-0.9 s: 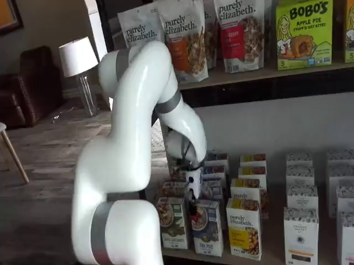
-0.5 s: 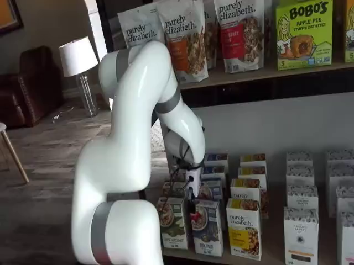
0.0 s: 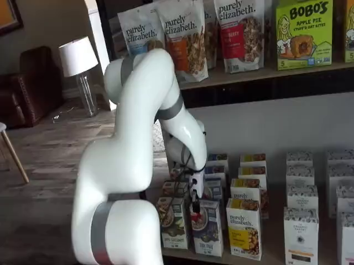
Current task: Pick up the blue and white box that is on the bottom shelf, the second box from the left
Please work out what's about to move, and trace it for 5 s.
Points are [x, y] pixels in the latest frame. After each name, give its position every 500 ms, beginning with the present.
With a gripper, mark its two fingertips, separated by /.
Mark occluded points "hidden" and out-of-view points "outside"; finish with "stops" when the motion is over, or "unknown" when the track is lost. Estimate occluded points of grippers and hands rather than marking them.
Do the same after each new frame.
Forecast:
blue and white box: [206, 227] [206, 227] [206, 227] [206, 227] [206, 227] [206, 227] [206, 227] [206, 227] [206, 227] [206, 228] [202, 234]
gripper: [197, 210]/[200, 192] [202, 211]/[205, 193] [203, 212]/[207, 196] [204, 214]/[207, 199] [204, 215]/[208, 199] [205, 217]/[208, 200] [205, 217]/[208, 203] [205, 217]/[208, 205] [205, 217]/[207, 206] stops

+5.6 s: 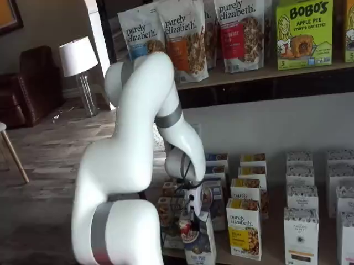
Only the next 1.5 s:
blue and white box: [197, 241] [187, 232] [177, 222] [171, 217]
gripper: [196, 227]/[198, 217] [186, 231]/[189, 221] [175, 217]/[178, 207] [161, 191]/[165, 181]

